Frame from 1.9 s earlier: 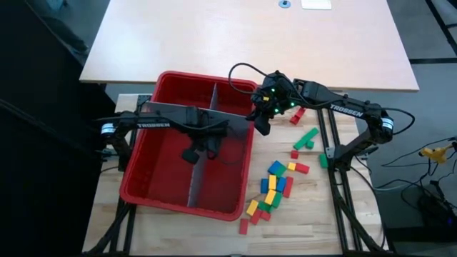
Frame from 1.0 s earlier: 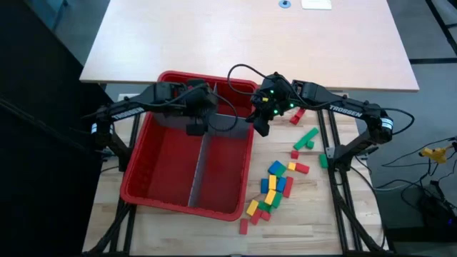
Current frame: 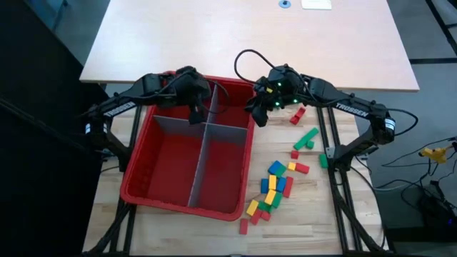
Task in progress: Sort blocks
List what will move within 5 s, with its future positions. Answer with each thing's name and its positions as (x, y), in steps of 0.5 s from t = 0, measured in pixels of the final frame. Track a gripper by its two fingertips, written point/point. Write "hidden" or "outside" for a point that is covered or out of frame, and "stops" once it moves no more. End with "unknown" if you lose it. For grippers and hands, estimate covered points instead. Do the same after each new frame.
left gripper: (199, 118)/(204, 114) (185, 109)/(190, 102) (176, 106)/(181, 99) (170, 106)/(175, 99) (164, 103)/(169, 96) (157, 103)/(161, 96) (154, 104)/(159, 96) (154, 105)/(160, 98) (154, 106)/(160, 99) (155, 105)/(162, 99) (157, 106)/(164, 99)
right gripper: (246, 111)/(246, 108) (249, 108)/(248, 105) (251, 109)/(251, 106) (255, 114)/(254, 111) (262, 116)/(261, 113) (261, 114)/(260, 111) (258, 114)/(258, 111) (255, 116)/(254, 113) (253, 116)/(253, 114) (261, 111)/(260, 108) (260, 110)/(259, 107)

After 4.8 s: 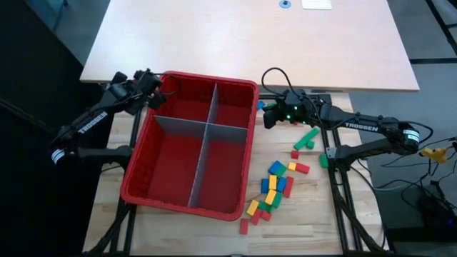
red bin with gray dividers: (191, 146) (188, 145) (184, 145) (181, 144) (181, 144) (180, 142) (180, 142) (181, 143) (181, 144) (181, 145) (179, 150)
left gripper: (157, 105)/(164, 99) (157, 107)/(164, 100) (157, 109)/(163, 102) (156, 110)/(163, 104) (156, 110)/(163, 104) (157, 111)/(163, 104) (159, 115)/(166, 109) (162, 120)/(168, 114) (161, 124)/(167, 118) (158, 126)/(164, 121) (158, 131)/(163, 125)
right gripper: (264, 111)/(263, 108) (254, 109)/(254, 106) (245, 108)/(245, 105) (239, 107)/(238, 104) (239, 106)/(238, 103) (238, 105)/(237, 102) (239, 106)/(238, 104) (240, 108)/(239, 106) (240, 110)/(240, 107) (240, 114)/(239, 111) (240, 120)/(239, 117)

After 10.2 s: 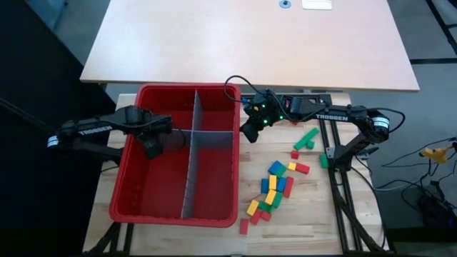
right gripper: (240, 130)/(239, 127) (240, 129)/(239, 126) (239, 129)/(239, 126) (239, 129)/(239, 126) (239, 129)/(239, 126) (239, 129)/(239, 126) (239, 128)/(238, 126) (238, 123)/(237, 121) (238, 119)/(237, 117) stops

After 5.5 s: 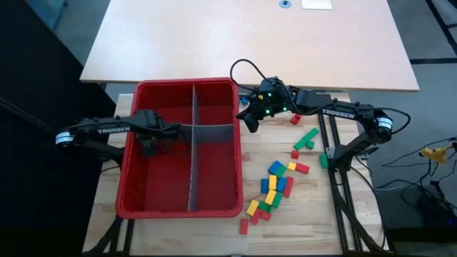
left gripper: (169, 143)/(176, 133) (168, 140)/(175, 129) (168, 136)/(173, 125) (167, 132)/(173, 121) (167, 127)/(172, 116) (167, 131)/(172, 120) (167, 135)/(173, 124) stops
right gripper: (237, 119)/(236, 116) (237, 117)/(237, 114) (238, 115)/(237, 112) (238, 112)/(237, 109) (238, 107)/(238, 104) (239, 101)/(238, 99) (240, 97)/(239, 94) stops

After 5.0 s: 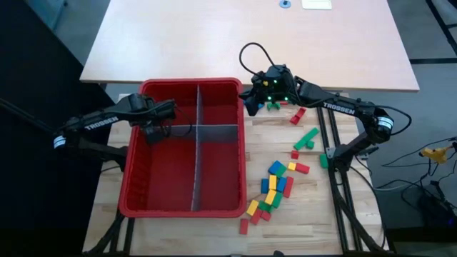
right gripper: (239, 97)/(239, 94) (239, 97)/(239, 94) (239, 97)/(239, 94) (238, 107)/(237, 104) (236, 117)/(235, 115) (230, 130)/(229, 127) (228, 131)/(228, 128) (226, 130)/(225, 127) (223, 124)/(223, 121) stops

